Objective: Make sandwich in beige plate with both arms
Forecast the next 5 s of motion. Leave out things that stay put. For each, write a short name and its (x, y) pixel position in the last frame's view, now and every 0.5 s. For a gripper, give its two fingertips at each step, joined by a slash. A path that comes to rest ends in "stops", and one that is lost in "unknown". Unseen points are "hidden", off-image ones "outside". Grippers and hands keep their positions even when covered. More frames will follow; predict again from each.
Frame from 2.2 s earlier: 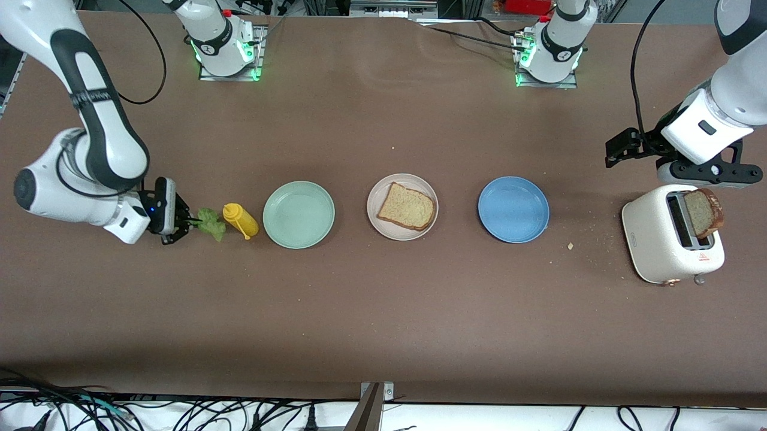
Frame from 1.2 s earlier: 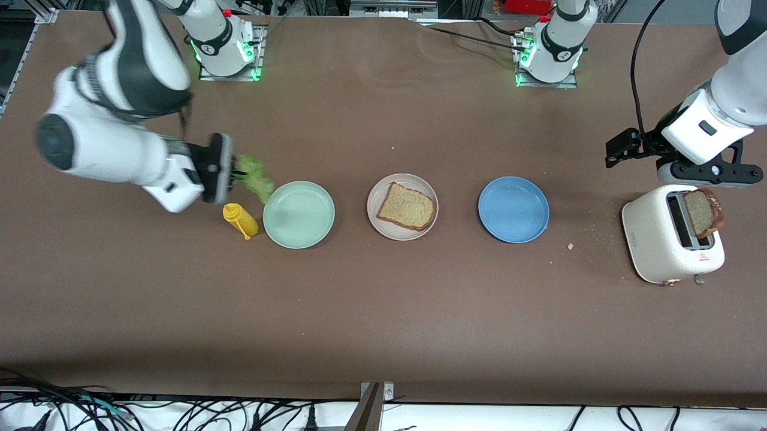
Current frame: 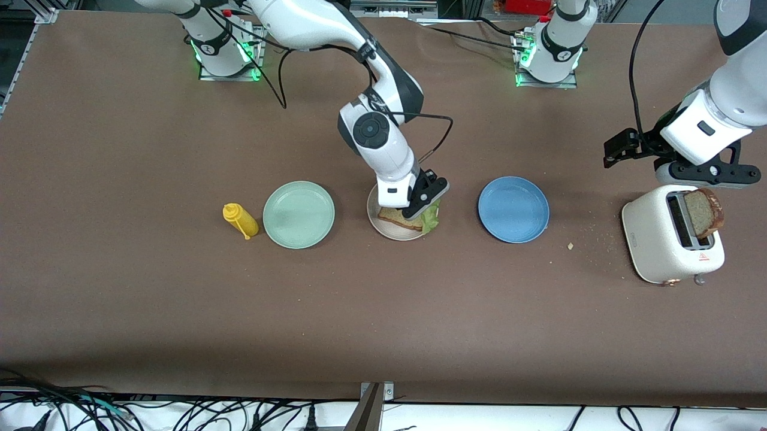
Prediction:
green lettuce leaf: (427, 214) (423, 224) (418, 228) (412, 226) (400, 224) stops
robot's left gripper: (607, 162)/(652, 166) (605, 164)/(649, 167) (605, 163)/(649, 165) (608, 164)/(652, 166) (608, 166)/(652, 168) (608, 166)/(653, 168) (608, 166)/(653, 168) (606, 172)/(650, 174) (606, 170)/(651, 172) (609, 172)/(654, 172) (662, 201)/(705, 194)
robot's right gripper: (421, 203)/(422, 202) (416, 214)/(417, 213) (408, 221)/(411, 218) (386, 234)/(405, 215) (351, 240)/(373, 218) (307, 232)/(335, 209) (197, 201)/(232, 183) (137, 177)/(179, 165) (88, 155)/(136, 150) (50, 146)/(99, 146) (54, 146)/(103, 145)

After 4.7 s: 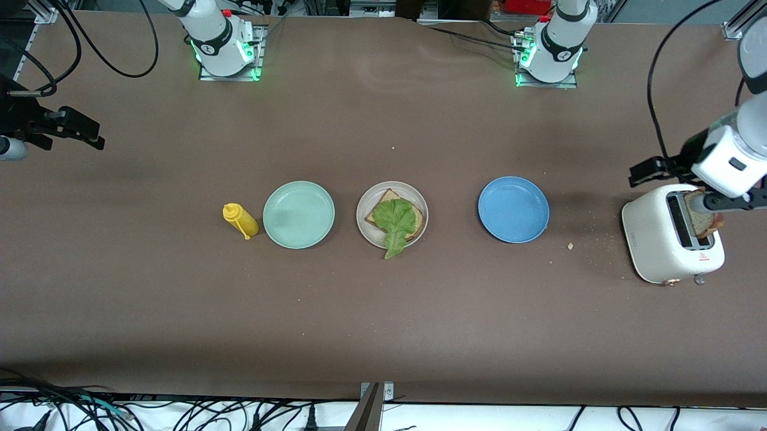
dark-crusted bread slice: (702, 213) (702, 213) (702, 213) (702, 213) (708, 214) (673, 214) (585, 213) (484, 211) (419, 206) (395, 211) (400, 215)
robot's left gripper: (632, 181)/(676, 178) (683, 208)/(724, 203) (693, 216)/(731, 211) (697, 214)/(714, 213) (717, 212)/(722, 212) (695, 208)/(699, 209) (586, 210)/(588, 211) (499, 220)/(500, 221) (426, 204)/(427, 205) (404, 211)/(405, 212) (411, 218)/(417, 222)
robot's right gripper: (52, 145)/(100, 145) (61, 146)/(109, 144) (70, 146)/(118, 144) (68, 146)/(117, 143) (82, 146)/(131, 141) (79, 146)/(128, 142) (81, 146)/(131, 141) (76, 148)/(126, 144) stops

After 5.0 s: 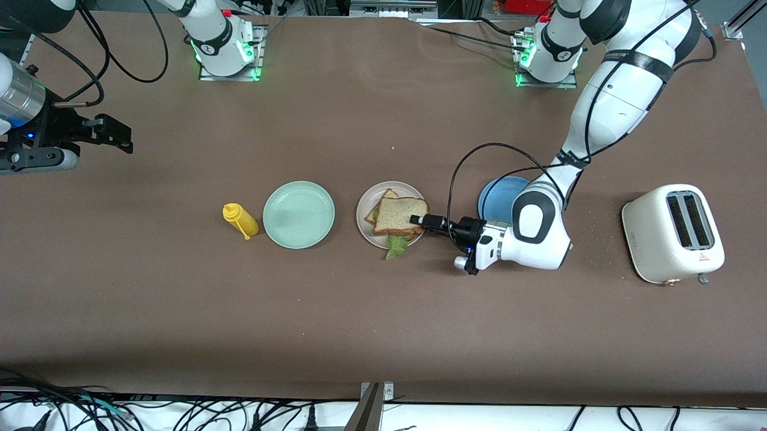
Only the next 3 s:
robot's left gripper: (412, 218)/(417, 222) (430, 219)/(444, 232) (464, 223)/(486, 238) (513, 219)/(547, 232) (589, 190)/(633, 201) (623, 169)/(672, 177) (630, 169)/(679, 176)

